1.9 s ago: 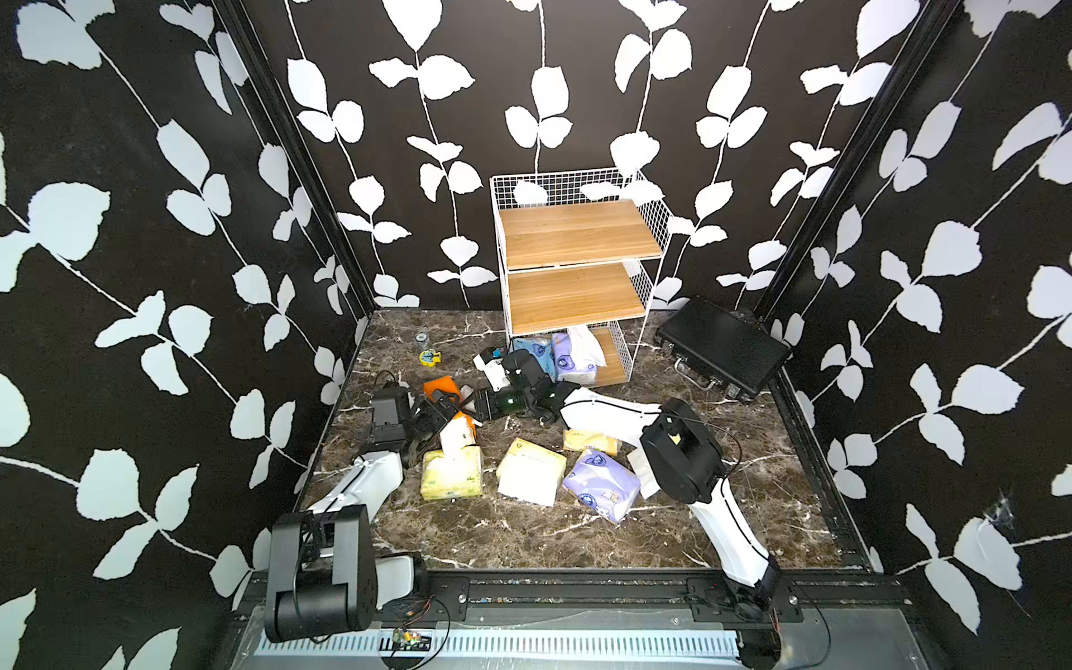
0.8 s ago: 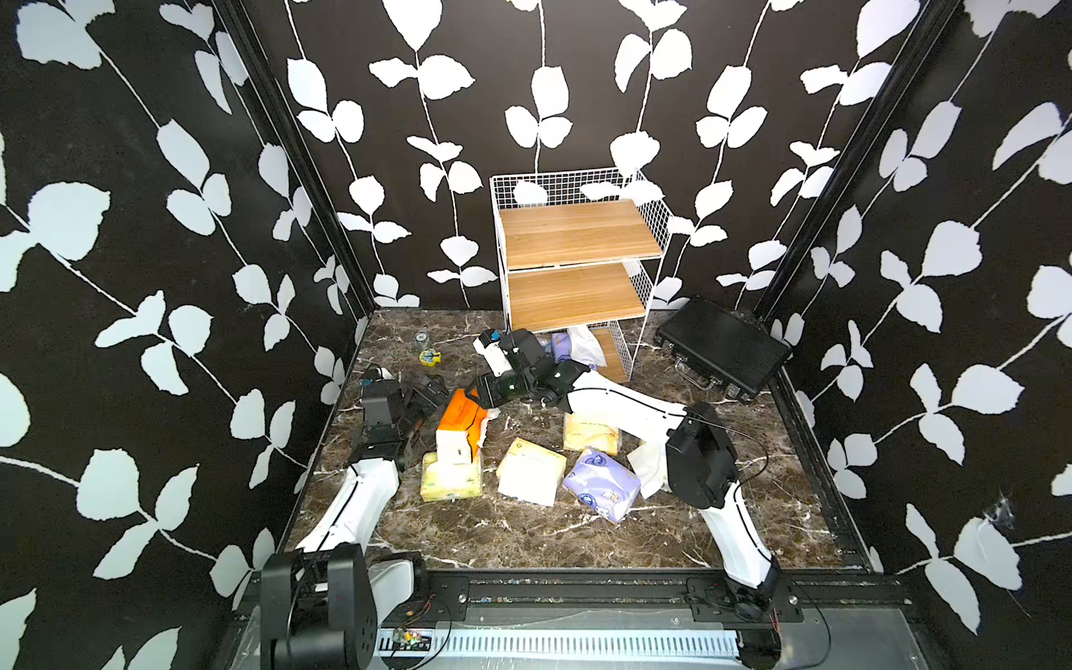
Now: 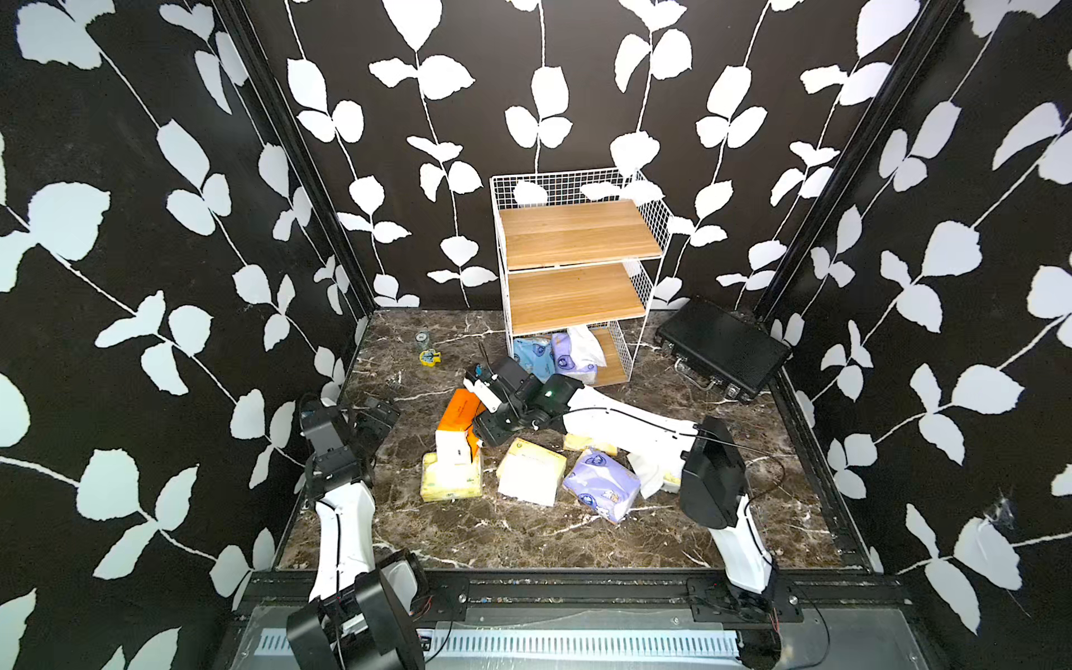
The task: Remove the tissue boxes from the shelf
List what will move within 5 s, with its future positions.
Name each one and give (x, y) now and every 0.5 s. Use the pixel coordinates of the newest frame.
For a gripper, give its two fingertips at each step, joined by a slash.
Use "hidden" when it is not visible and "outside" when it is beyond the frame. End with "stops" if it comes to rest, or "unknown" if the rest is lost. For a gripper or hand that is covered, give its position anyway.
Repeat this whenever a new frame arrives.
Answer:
orange tissue pack: (462, 425) (442, 419) (429, 420) (434, 419) (449, 412) stops
robot's left gripper: (368, 424)/(389, 393) (360, 430)/(381, 398) (376, 433)/(392, 403) (414, 420)/(433, 395) (428, 404)/(445, 381) (426, 396)/(448, 374) (408, 388)/(441, 372) (401, 382)/(439, 369) (397, 364)/(438, 358) stops
robot's right gripper: (476, 432)/(496, 416) (438, 414)/(459, 401) (453, 403)/(475, 394) (496, 396)/(516, 389) (498, 400)/(515, 393) (511, 392)/(527, 384) (493, 373)/(509, 366) (493, 369)/(510, 363) (556, 380)/(576, 377) (589, 368)/(606, 373) (587, 363)/(604, 369)

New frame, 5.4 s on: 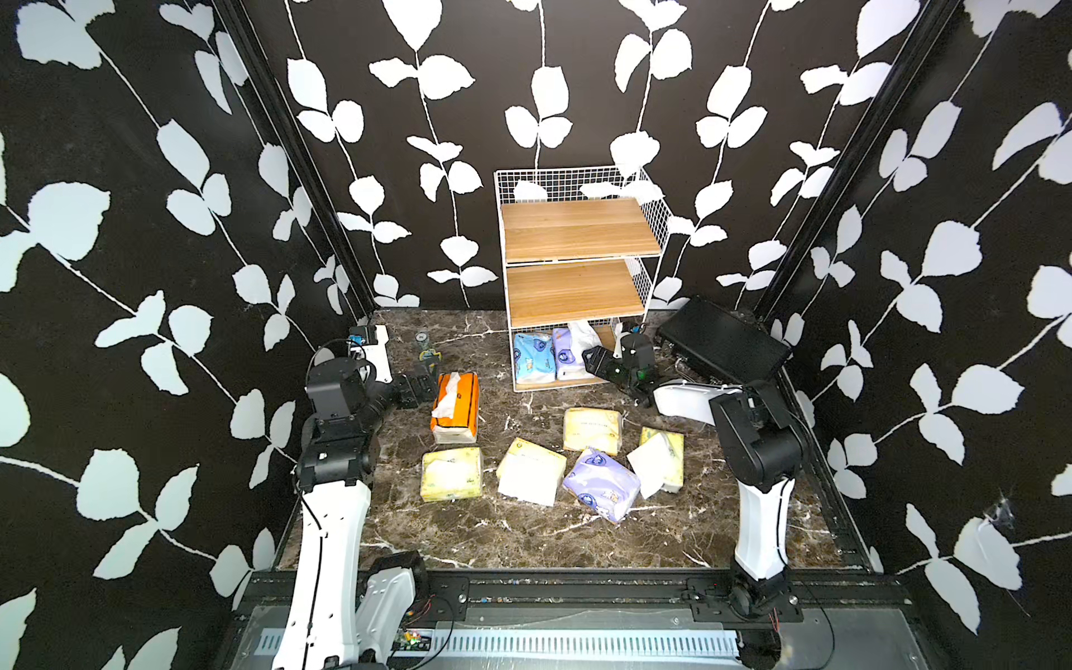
purple tissue pack with protruding tissue: (574, 353) (576, 355) (580, 360) (584, 380) (593, 398) (611, 405) stops
yellow tissue pack: (591, 430) (591, 430) (591, 430) (593, 438) (596, 449) (601, 457) stops
purple tissue pack: (601, 484) (601, 484) (601, 484) (605, 494) (610, 507) (615, 519) stops
robot's left gripper: (397, 361)/(440, 359) (398, 362)/(440, 360) (399, 364)/(440, 362) (398, 369)/(439, 363) (402, 372)/(440, 362) (404, 373)/(442, 364) (429, 394)/(461, 383) (440, 401)/(474, 394) (445, 406)/(478, 398) stops
robot's right gripper: (584, 353)/(601, 360) (584, 358)/(594, 362) (594, 364)/(596, 365) (600, 384)/(602, 384) (607, 414)/(609, 414) (628, 416)/(640, 418) (601, 395)/(622, 396) (564, 370)/(581, 374) (551, 362)/(568, 366) (538, 364)/(554, 368) (552, 371)/(552, 371)

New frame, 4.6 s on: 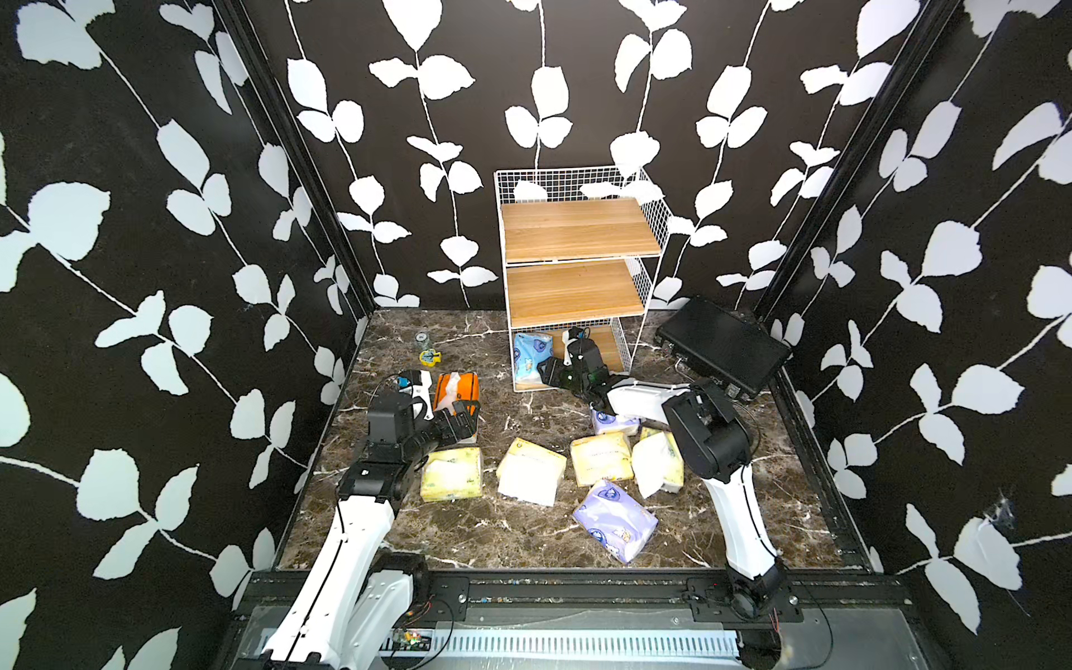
blue tissue pack: (534, 357) (538, 367) (544, 399) (543, 419) stops
robot's left gripper: (446, 409)/(480, 401) (447, 413)/(481, 405) (447, 402)/(482, 395) (428, 393)/(469, 387) (403, 410)/(450, 409) (389, 428)/(435, 424) (403, 419)/(445, 422) (409, 398)/(451, 400) (410, 398)/(452, 400) (415, 392)/(455, 395) (419, 384)/(458, 388)
robot's right gripper: (537, 366)/(551, 369) (555, 371)/(555, 371) (565, 405)/(565, 405) (555, 415)/(579, 410) (630, 374)/(676, 367) (700, 405)/(747, 408) (699, 406)/(744, 411) (702, 403)/(747, 408) (714, 405)/(759, 414) (706, 404)/(750, 412) (702, 399)/(745, 404)

